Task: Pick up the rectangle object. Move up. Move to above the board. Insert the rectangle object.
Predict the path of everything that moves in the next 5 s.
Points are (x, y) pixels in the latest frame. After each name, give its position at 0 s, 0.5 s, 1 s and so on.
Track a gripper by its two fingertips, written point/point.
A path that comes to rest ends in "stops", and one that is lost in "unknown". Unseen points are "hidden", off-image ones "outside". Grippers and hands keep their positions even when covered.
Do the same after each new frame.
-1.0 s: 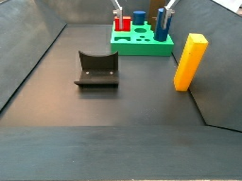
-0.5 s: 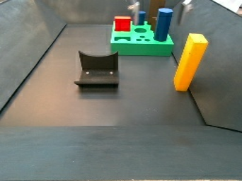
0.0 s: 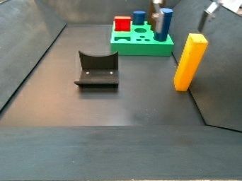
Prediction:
yellow rectangular block: (190, 62) (190, 62) (190, 62) (189, 60) (189, 58) (193, 45) (205, 31) (204, 12) (171, 0) (150, 0) hidden
gripper: (162, 32)/(198, 32) (179, 45)/(213, 45) (181, 51)/(201, 51) (183, 48)/(198, 49) (182, 47)/(197, 47) (186, 33)/(202, 35) (199, 15)/(216, 18) outside outside outside outside

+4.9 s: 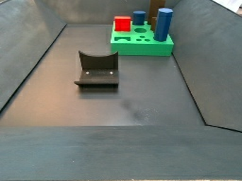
yellow rectangular block: hidden hidden hidden (134, 0) (133, 0) (132, 0) (132, 0) (128, 0) (123, 0) (122, 0) (121, 2)

